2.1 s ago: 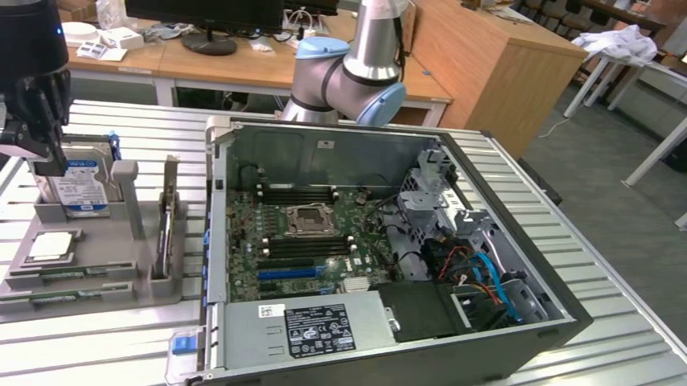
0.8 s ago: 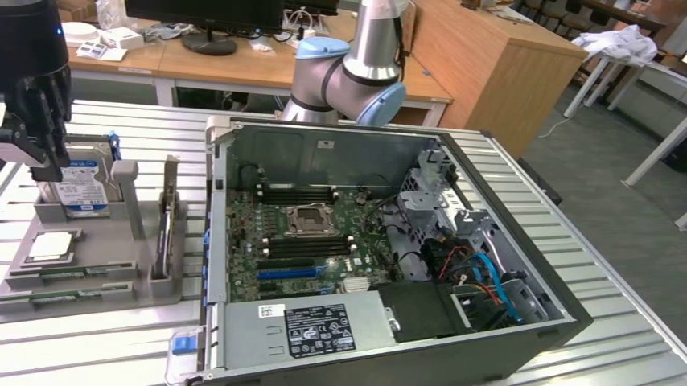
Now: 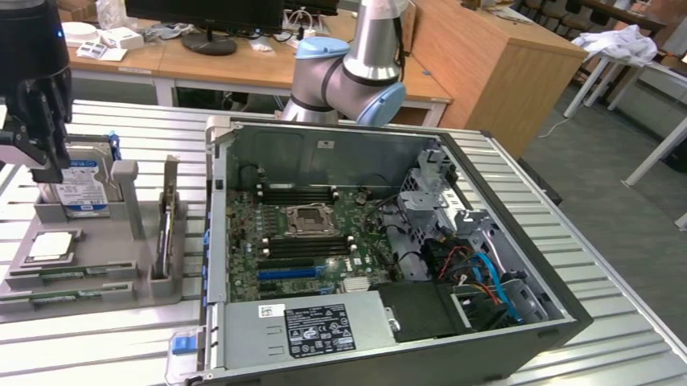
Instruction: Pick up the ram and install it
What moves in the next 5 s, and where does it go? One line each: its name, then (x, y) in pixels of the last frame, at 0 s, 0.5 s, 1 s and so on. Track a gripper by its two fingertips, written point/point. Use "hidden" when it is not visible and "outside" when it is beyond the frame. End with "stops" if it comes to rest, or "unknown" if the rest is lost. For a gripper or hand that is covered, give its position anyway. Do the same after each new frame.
gripper: (60, 167)/(53, 180) (62, 173)/(55, 186) (64, 180)/(57, 192) (66, 186)/(60, 198) (67, 190)/(61, 202) (69, 193)/(62, 206) (70, 197)/(64, 210) (71, 202)/(66, 214) (73, 207)/(67, 219) (75, 211)/(69, 223) (76, 214)/(70, 227)

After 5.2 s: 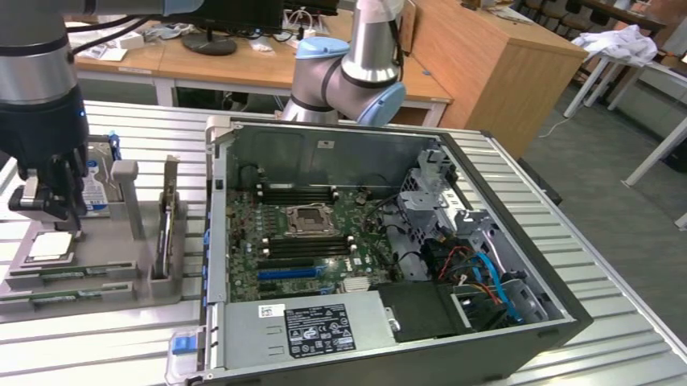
gripper: (76, 215)/(70, 228) (77, 218)/(71, 231) (78, 221)/(73, 234) (79, 224)/(74, 236) (80, 226)/(75, 239) (80, 226)/(75, 239) (79, 227)/(74, 240) (78, 230)/(73, 243) (77, 233)/(72, 246) (76, 235)/(71, 249) (75, 238)/(70, 252)

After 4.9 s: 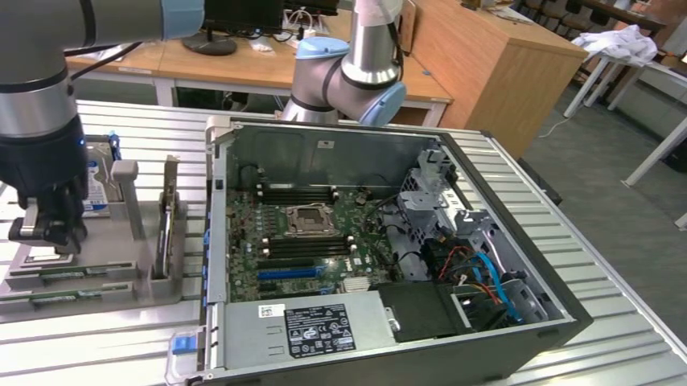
gripper: (75, 238)/(70, 251) (74, 240)/(69, 253) (74, 242)/(68, 255) (74, 243)/(68, 256) (74, 243)/(68, 257) (75, 246)/(69, 259) (76, 249)/(70, 262) (76, 251)/(71, 264) (77, 253)/(72, 266) stops

